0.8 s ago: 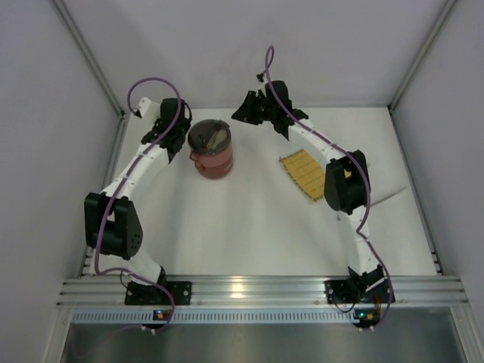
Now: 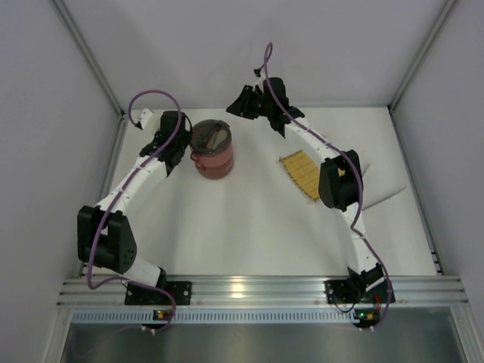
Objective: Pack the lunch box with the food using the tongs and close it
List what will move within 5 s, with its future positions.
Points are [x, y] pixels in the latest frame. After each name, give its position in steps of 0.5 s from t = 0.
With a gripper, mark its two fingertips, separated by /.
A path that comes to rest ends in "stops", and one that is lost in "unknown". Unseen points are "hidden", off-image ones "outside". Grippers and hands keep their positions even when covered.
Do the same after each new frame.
pink lunch box with dark transparent lid: [211, 149] [211, 149] [211, 149] [211, 153] [209, 161] stops
robot's left gripper: [184, 133]/[184, 133] [192, 134]/[192, 134] [195, 136]/[195, 136] [195, 136]/[195, 136] [195, 135]/[195, 135] [195, 135]/[195, 135] [194, 135]/[194, 135] [191, 136]/[194, 132] [174, 126]/[184, 114] [153, 128]/[170, 105] [152, 130]/[175, 111]
robot's right gripper: [226, 110]/[230, 111] [224, 110]/[227, 111] [220, 121]/[223, 122] [222, 136]/[224, 137] [226, 147]/[227, 147] [228, 155]/[229, 155] [233, 160]/[234, 160] [238, 155]/[239, 155] [241, 153]/[243, 154] [249, 152]/[253, 152] [284, 145]/[306, 150]

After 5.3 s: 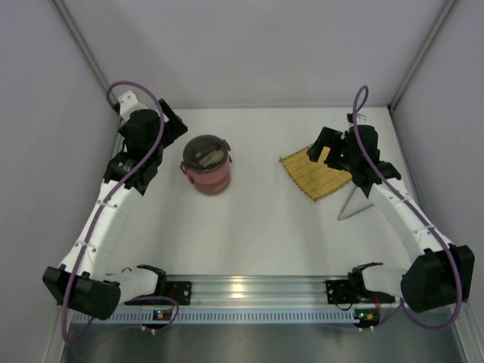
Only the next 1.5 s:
robot's left gripper: [154, 135]/[178, 118] [163, 135]/[187, 122] [172, 137]/[197, 126] [175, 137]/[199, 127]
robot's right gripper: [309, 151]/[332, 157] [313, 152]/[338, 158] [316, 139]/[341, 144] [317, 132]/[343, 137]

